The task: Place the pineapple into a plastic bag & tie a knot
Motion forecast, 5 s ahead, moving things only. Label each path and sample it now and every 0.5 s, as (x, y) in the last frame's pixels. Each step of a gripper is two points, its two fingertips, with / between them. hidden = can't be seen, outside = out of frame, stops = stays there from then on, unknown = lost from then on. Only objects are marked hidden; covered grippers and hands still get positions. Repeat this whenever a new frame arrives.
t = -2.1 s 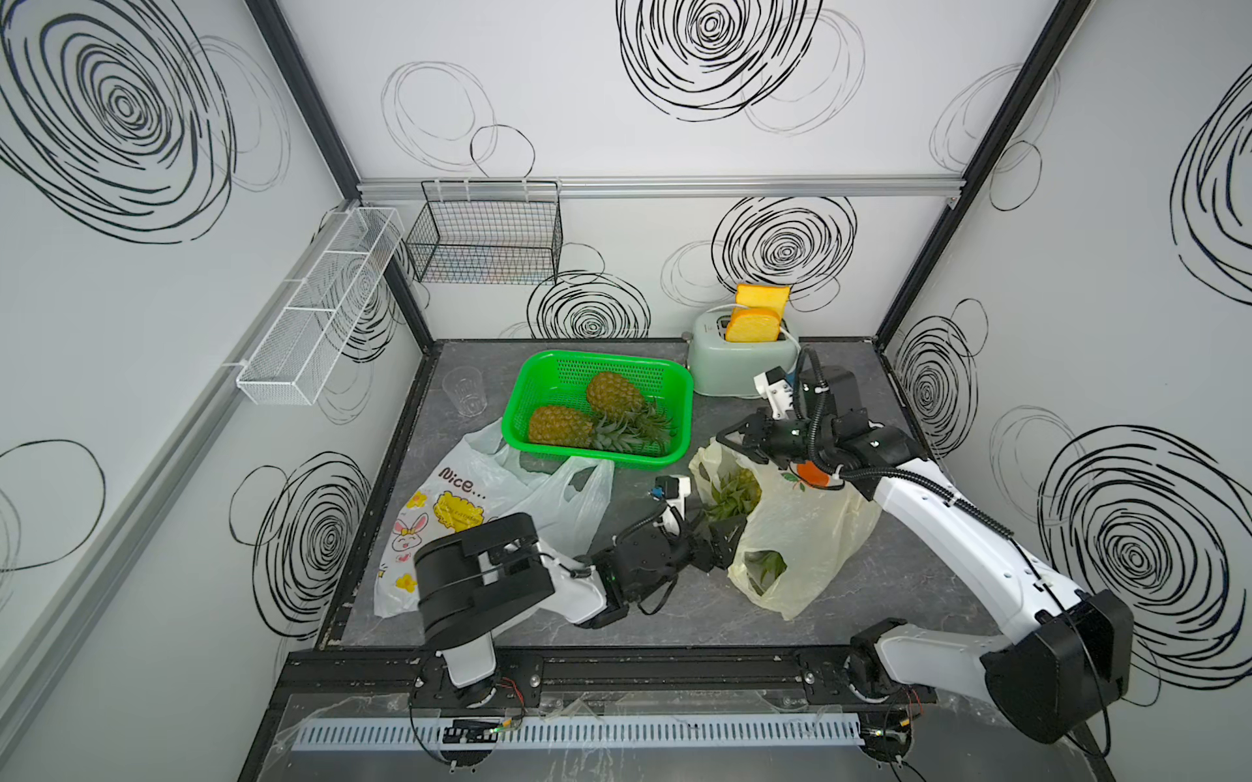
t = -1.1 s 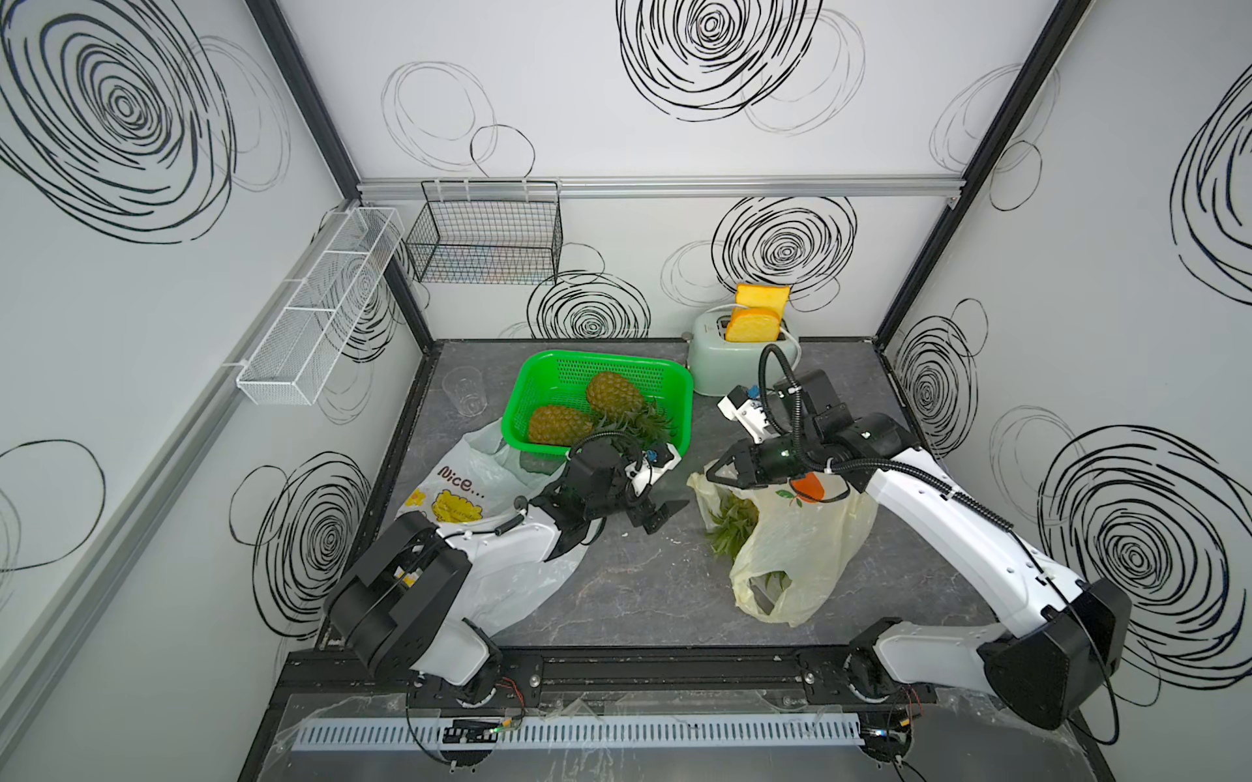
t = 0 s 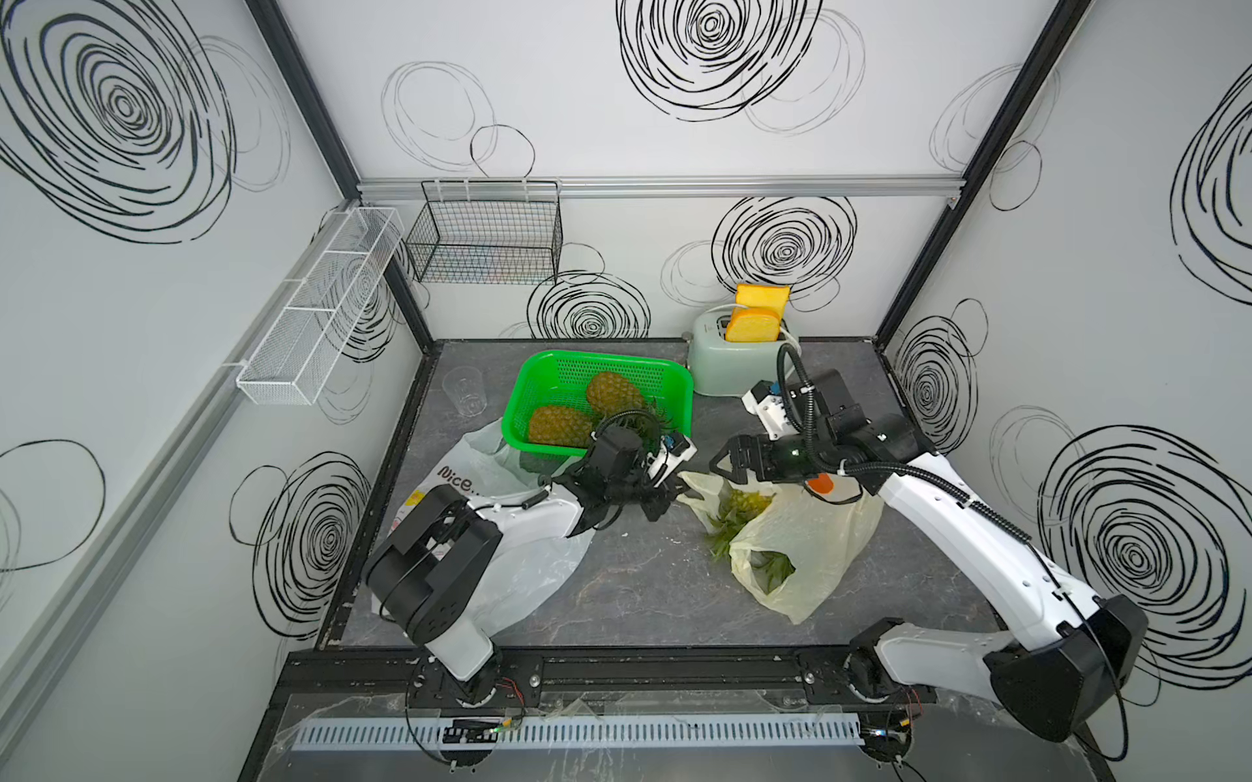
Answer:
pale yellow plastic bag: (790, 524) (787, 521) (786, 516) (783, 509) (746, 514) (704, 507) (678, 475) (686, 484) stops
pineapple: (751, 504) (749, 508) (749, 507) (748, 501) (704, 509) (662, 511) (653, 495) (669, 505) (661, 512) (650, 515) (648, 516)
pineapple: (790, 549) hidden hidden hidden hidden (708, 507) (693, 479) (710, 489) (703, 499) stops
left gripper: (700, 495)/(689, 471) (674, 506)/(669, 499) (672, 506)/(668, 499) (668, 503)/(664, 497) (661, 459)/(658, 453) (652, 425)/(650, 419) (638, 436)/(636, 431) (641, 422)/(639, 416) (632, 439)/(630, 432) (610, 472)/(590, 447) (596, 493)/(552, 443)
right gripper: (710, 461)/(724, 479) (705, 522)/(719, 557) (718, 583)/(734, 628) (735, 590)/(748, 623) (781, 502)/(787, 519) (804, 423)/(808, 431) (769, 405)/(773, 413) (769, 391)/(773, 399) (764, 393)/(768, 401) (762, 399)/(765, 406) (759, 403)/(762, 409)

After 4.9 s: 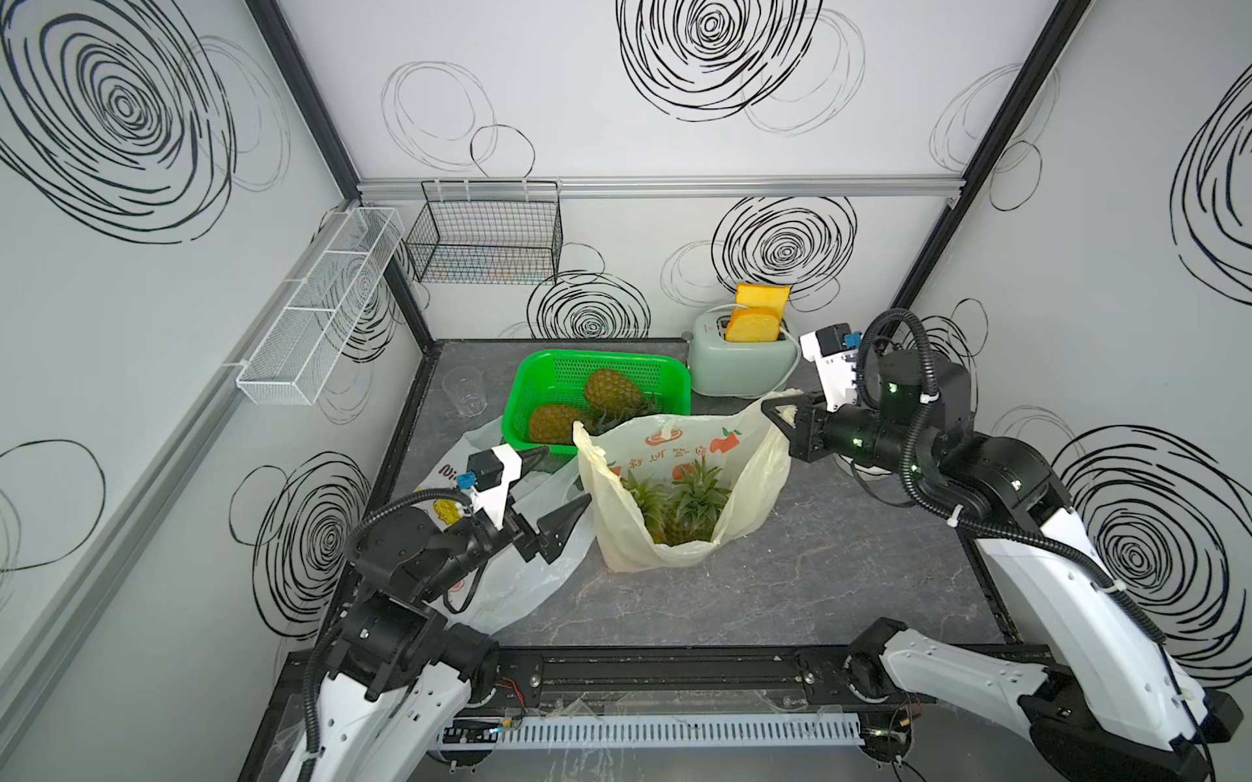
left gripper: (591, 497)/(548, 450) (614, 479)/(567, 418) (630, 469)/(596, 425) (624, 448)/(613, 437) (610, 438)/(605, 433) (595, 430)/(591, 424) (597, 438)/(593, 432) (620, 424)/(614, 420) (615, 414)/(612, 408) (638, 414)/(634, 410) (648, 430)/(644, 424)
right gripper: (761, 403)/(763, 409) (753, 405)/(757, 413) (757, 404)/(754, 419) (798, 393)/(760, 441) (809, 387)/(764, 447) (814, 381)/(769, 450) (812, 366)/(786, 426) (780, 385)/(777, 427) (761, 412)/(764, 418) (733, 424)/(737, 430) (741, 413)/(743, 418)

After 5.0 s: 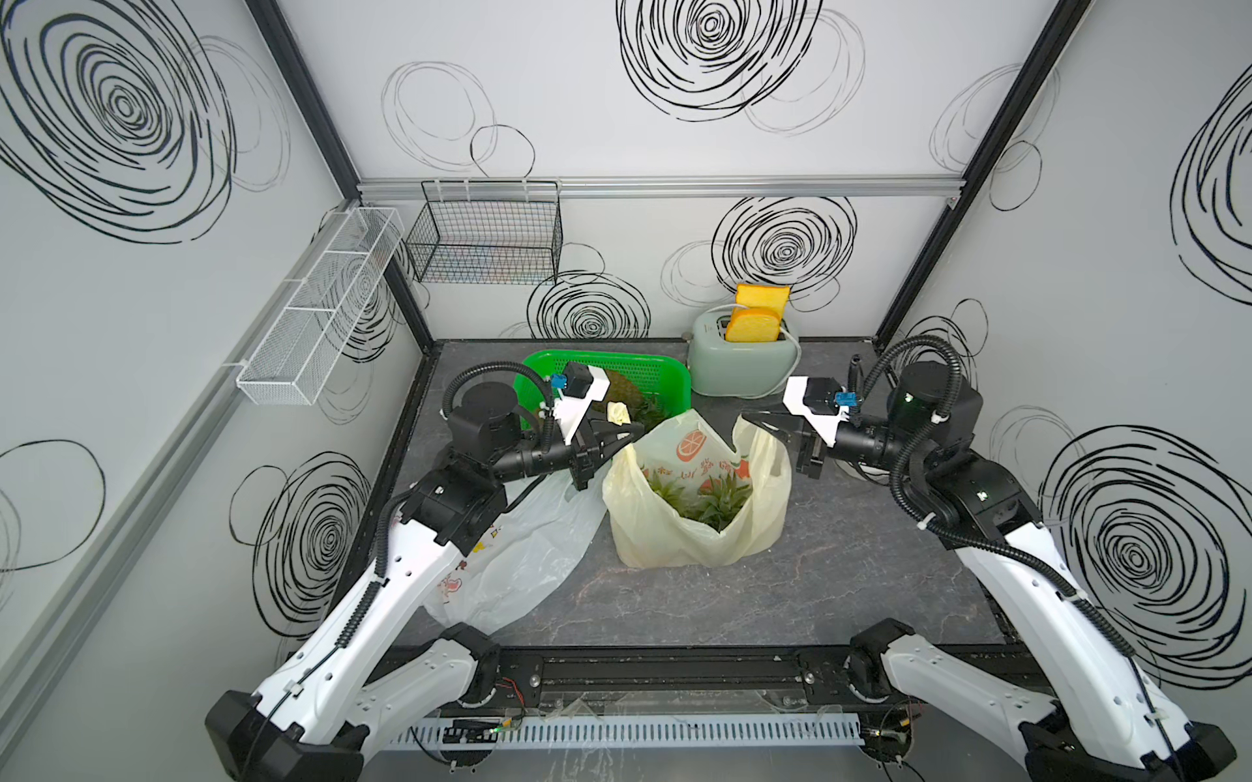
pineapple: (718, 508) (704, 528) stops
left gripper: (648, 430)/(644, 424) (673, 465)/(670, 450) (655, 491)/(646, 444) (648, 506)/(634, 459) (656, 490)/(647, 469) (667, 498)/(650, 470) (677, 506)/(651, 471) (690, 475)/(679, 465) (683, 488)/(678, 484) (683, 502)/(679, 497) (691, 504)/(687, 499)
right gripper: (741, 413)/(743, 418) (694, 451)/(696, 459) (691, 450)/(692, 457) (691, 454)/(692, 461) (661, 471)/(665, 479) (640, 470)/(644, 477) (640, 456)/(644, 461) (643, 438)/(650, 458) (695, 389)/(689, 423) (669, 444)/(675, 454) (663, 465)/(669, 473)

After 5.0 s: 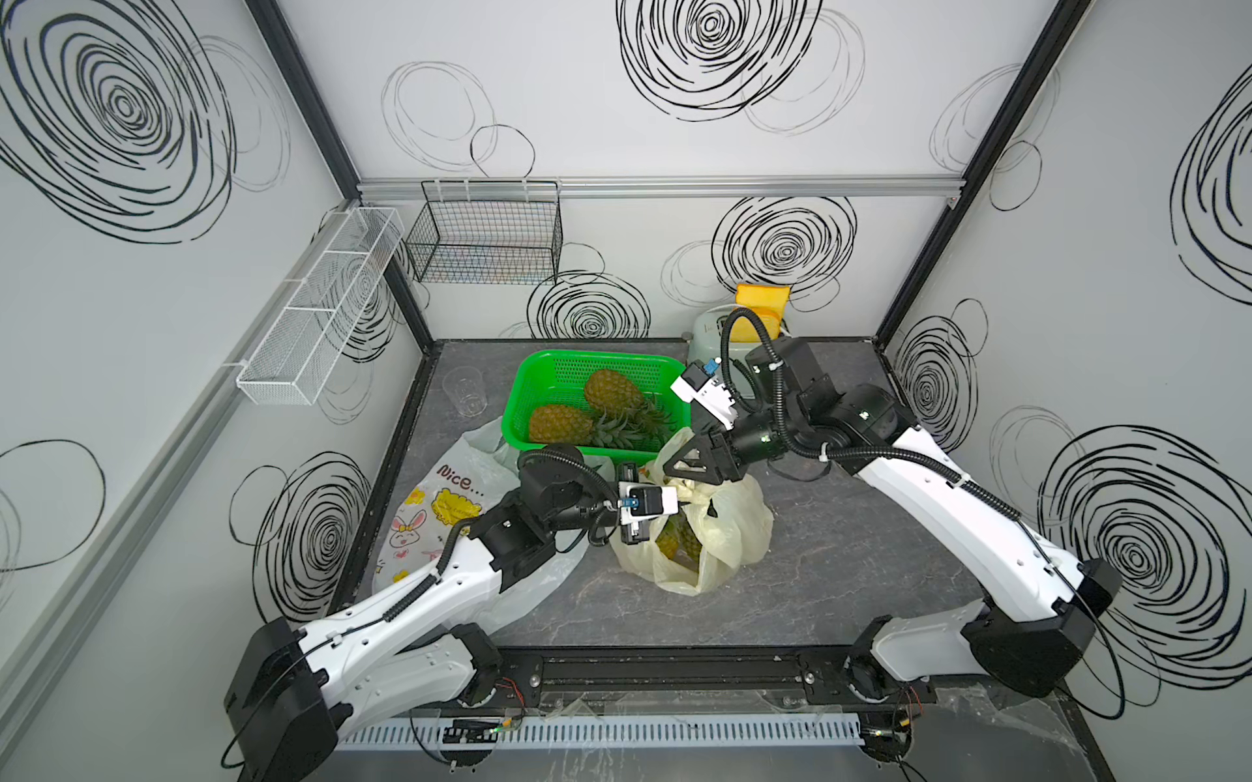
left gripper: (691, 504)/(687, 499) (694, 502)/(689, 499) (678, 515)/(669, 471) (680, 517)/(668, 456) (692, 508)/(680, 458) (690, 492)/(688, 486) (677, 495)/(675, 490) (671, 482)/(667, 476) (671, 478)/(668, 472) (675, 489)/(667, 468) (676, 506)/(668, 470)
right gripper: (663, 465)/(669, 473) (671, 467)/(681, 477) (668, 463)/(675, 470) (667, 462)/(673, 469) (667, 463)/(673, 471) (667, 457)/(672, 464) (671, 441)/(675, 448) (666, 497)/(670, 505) (676, 534)/(680, 543) (688, 522)/(695, 532) (683, 519)/(691, 529)

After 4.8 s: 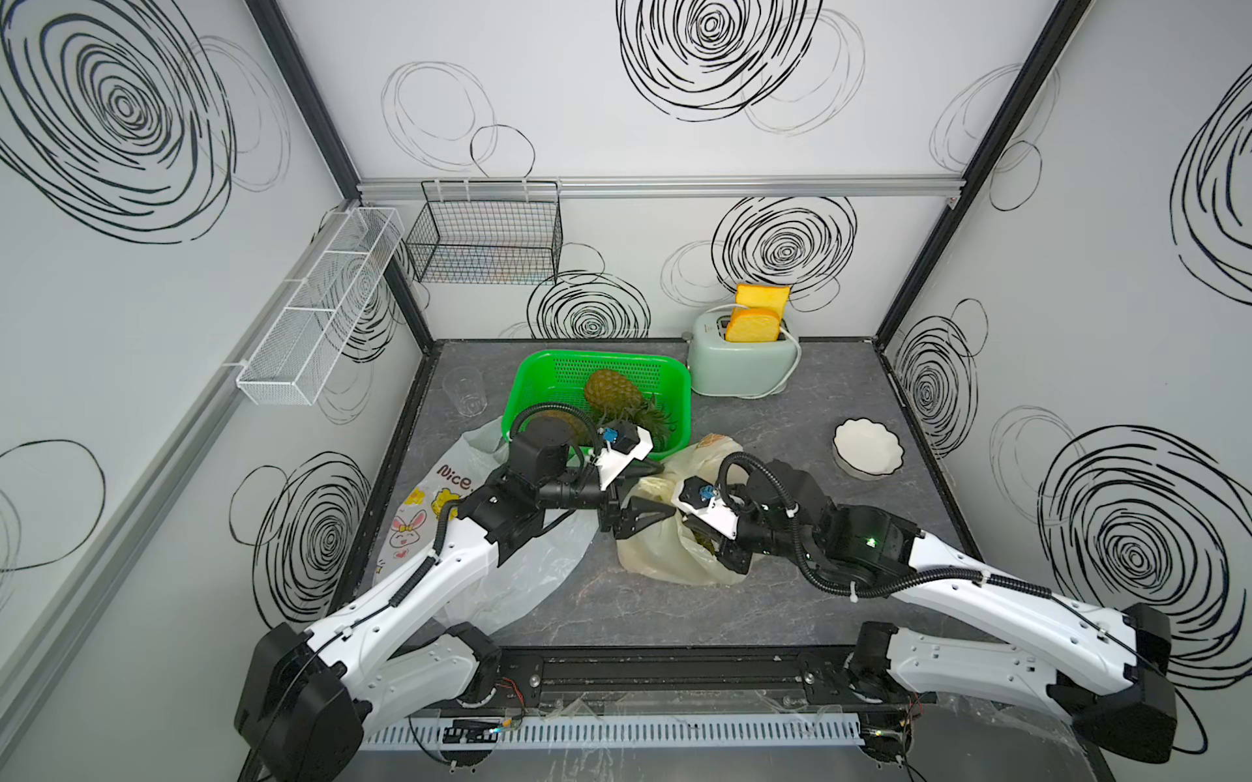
pale yellow plastic bag: (692, 516) (692, 516) (693, 516) (695, 516) (696, 515) (696, 514) (696, 514) (686, 506) (676, 497) (702, 506) (704, 509)
pineapple: (661, 532) (661, 532) (661, 532) (661, 532) (661, 532) (661, 532) (661, 532) (655, 528) (654, 525) (684, 538) (695, 542)
pineapple: (708, 534) (708, 534) (709, 534) (710, 534) (710, 534) (710, 533) (710, 532) (701, 518) (693, 501) (718, 515) (723, 520)
left gripper: (677, 510)/(665, 467) (674, 500)/(671, 475) (680, 493)/(680, 481) (691, 489)/(687, 482) (689, 486)/(685, 480) (687, 485)/(684, 479) (687, 484)/(683, 478) (685, 472)/(680, 466) (690, 462)/(683, 456) (724, 484)/(715, 478) (713, 513)/(689, 489)
right gripper: (685, 520)/(692, 530) (681, 518)/(688, 527) (685, 504)/(685, 519) (704, 474)/(705, 494) (699, 473)/(711, 499) (684, 468)/(698, 504) (678, 460)/(690, 495) (672, 450)/(682, 472) (668, 441)/(678, 447) (683, 457)/(691, 464) (673, 461)/(682, 470)

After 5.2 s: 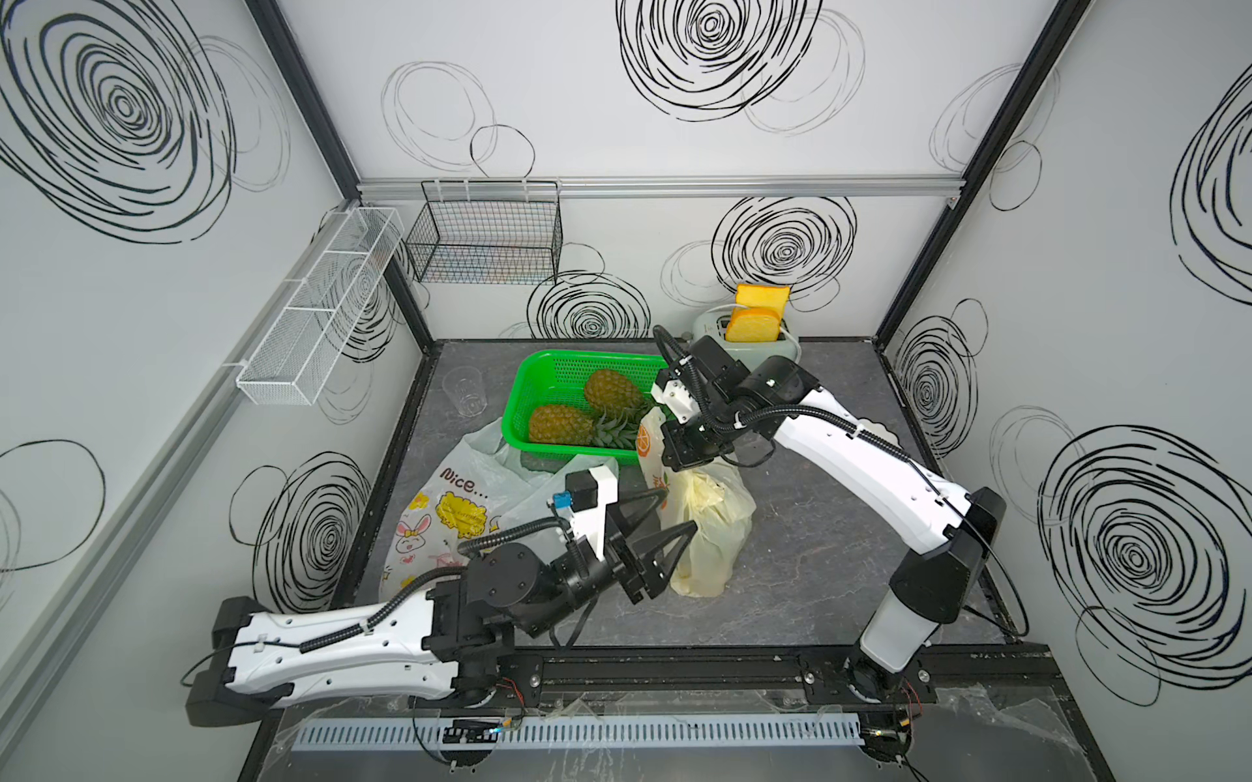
left gripper: (696, 526)/(663, 491) (660, 478)/(667, 448) (672, 480)/(681, 454) (678, 471)/(683, 452) (679, 466)/(678, 457) (676, 471)/(674, 464) (675, 477)/(671, 471) (671, 493)/(665, 485) (691, 489)/(689, 479) (688, 493)/(681, 479) (685, 498)/(674, 479)
right gripper: (663, 459)/(673, 469) (673, 465)/(685, 482) (675, 472)/(683, 489) (673, 483)/(680, 494) (682, 475)/(687, 485) (689, 464)/(695, 473) stops

